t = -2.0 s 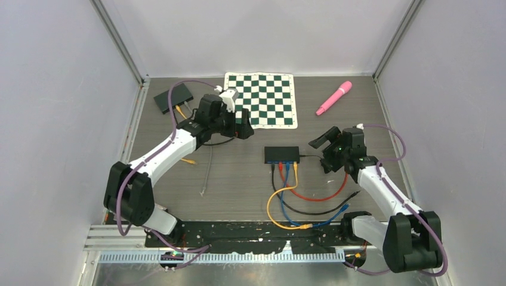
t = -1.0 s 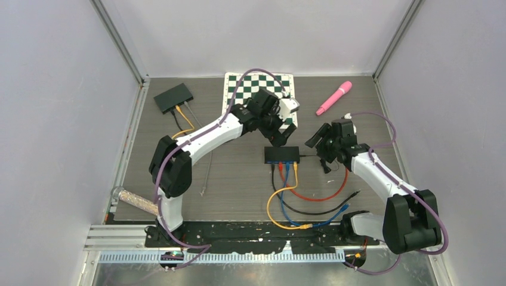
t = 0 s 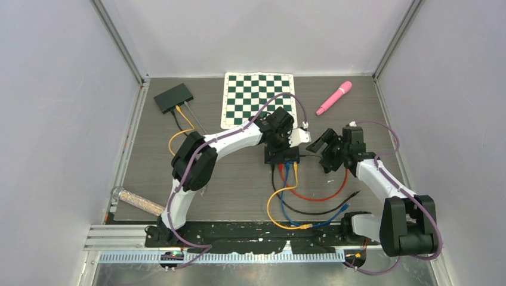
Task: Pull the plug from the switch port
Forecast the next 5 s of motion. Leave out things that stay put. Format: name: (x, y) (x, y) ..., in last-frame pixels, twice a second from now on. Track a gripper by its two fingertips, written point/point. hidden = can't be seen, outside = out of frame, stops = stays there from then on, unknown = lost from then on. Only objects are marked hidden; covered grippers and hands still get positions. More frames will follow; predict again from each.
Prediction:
robot's right gripper: (307, 148)/(320, 161) (308, 151)/(319, 163) (306, 153)/(313, 163) (301, 157)/(305, 167) (303, 152)/(304, 158) (299, 153)/(299, 155) (298, 153)/(298, 154) (301, 155)/(301, 156) (303, 155)/(303, 156) stops

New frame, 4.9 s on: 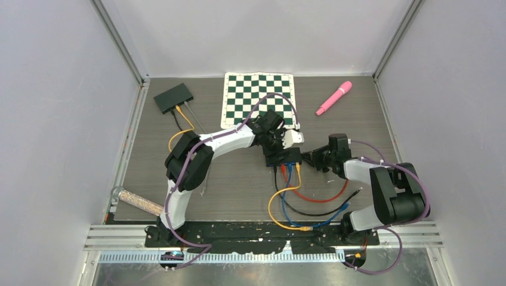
black power adapter with cord: (324, 166) (325, 166) (326, 167) (325, 166) (326, 164) (327, 163) (327, 145) (326, 132) (344, 134) (344, 137) (334, 137)
robot's left gripper: (276, 150)/(279, 163) (278, 150)/(281, 163) (279, 150)/(281, 163) (280, 149)/(282, 163) (279, 150)/(282, 163) (276, 150)/(279, 163) (269, 149)/(275, 168) (262, 124)/(276, 143) (246, 124)/(265, 137) (244, 124)/(265, 136) (242, 126)/(263, 138)
robot's right gripper: (303, 155)/(303, 156) (305, 155)/(306, 156) (306, 155)/(306, 157) (308, 154)/(308, 155) (308, 154)/(308, 155) (312, 152)/(312, 153) (317, 143)/(318, 144) (343, 107)/(344, 108) (347, 107)/(348, 107) (313, 130)/(314, 131) (312, 138)/(313, 138)

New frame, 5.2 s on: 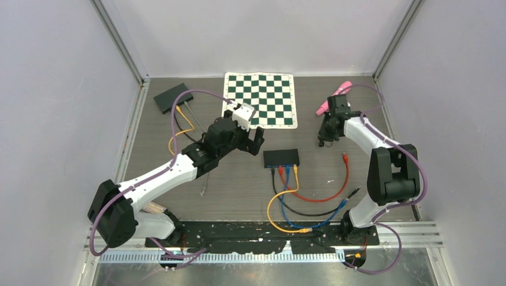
robot's left gripper: (242, 127)/(263, 139) (237, 128)/(258, 139) (243, 127)/(262, 142) (264, 133)/(275, 153) (274, 141)/(280, 162) (273, 147)/(276, 168) (274, 148)/(277, 167) (275, 152)/(278, 168) stops
robot's right gripper: (321, 138)/(322, 139) (320, 139)/(337, 148) (314, 130)/(331, 138) (295, 167)/(304, 174) (290, 166)/(296, 173) (290, 165)/(296, 172) (290, 166)/(296, 172) (297, 164)/(303, 169) (293, 162)/(297, 166) stops

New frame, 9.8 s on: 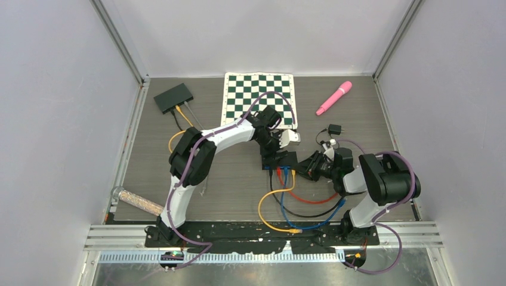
yellow ethernet cable: (278, 206) (279, 208) (281, 206) (281, 206) (278, 208) (281, 205) (286, 187) (303, 153) (311, 148) (319, 144) (322, 144)
robot's left gripper: (276, 156)/(277, 168) (276, 156)/(277, 168) (276, 154)/(279, 169) (275, 154)/(279, 168) (275, 155)/(278, 169) (272, 153)/(278, 171) (257, 127)/(271, 144) (236, 120)/(256, 134) (240, 124)/(259, 140) (242, 130)/(259, 146) (246, 132)/(263, 148)
robot's right gripper: (292, 167)/(293, 168) (292, 168)/(292, 169) (294, 166)/(295, 167) (295, 167)/(297, 169) (295, 173)/(296, 174) (302, 165)/(303, 166) (298, 142)/(299, 143) (331, 103)/(332, 103) (336, 108)/(337, 109) (331, 106)/(336, 108) (316, 118)/(332, 121)

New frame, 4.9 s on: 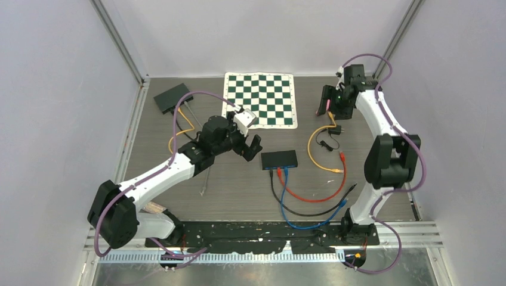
robot's left gripper: (245, 131)/(262, 147) (247, 134)/(264, 149) (247, 134)/(263, 149) (247, 136)/(263, 151) (246, 135)/(263, 150) (235, 130)/(254, 142) (250, 134)/(265, 149) (265, 144)/(275, 164) (266, 148)/(274, 167) (268, 149)/(275, 168) (269, 151)/(276, 169)
robot's right gripper: (318, 115)/(334, 118) (307, 147)/(322, 150) (307, 143)/(310, 143) (309, 153)/(310, 152) (309, 151)/(319, 149) (316, 130)/(338, 130) (292, 155)/(304, 159) (290, 169)/(299, 175) (288, 168)/(297, 175) (286, 168)/(295, 175) (284, 168)/(292, 176)

